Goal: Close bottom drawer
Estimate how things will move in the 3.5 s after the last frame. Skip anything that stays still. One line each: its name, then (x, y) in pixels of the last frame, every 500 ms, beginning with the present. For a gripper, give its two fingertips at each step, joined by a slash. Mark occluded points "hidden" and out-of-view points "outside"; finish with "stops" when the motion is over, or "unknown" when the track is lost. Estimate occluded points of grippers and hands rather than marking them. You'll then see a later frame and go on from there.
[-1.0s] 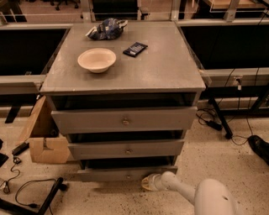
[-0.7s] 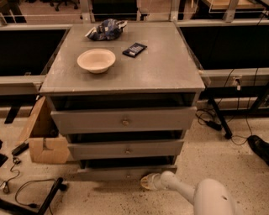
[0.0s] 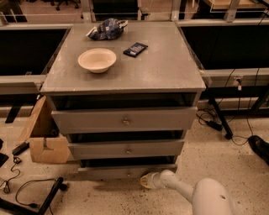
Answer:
robot gripper: (140, 179)/(141, 183) (140, 179)/(140, 182) (140, 178)/(140, 182) (139, 178)/(140, 183) (139, 178)/(140, 186) (139, 175)/(146, 196) (139, 176)/(145, 194) (141, 181)/(142, 188)

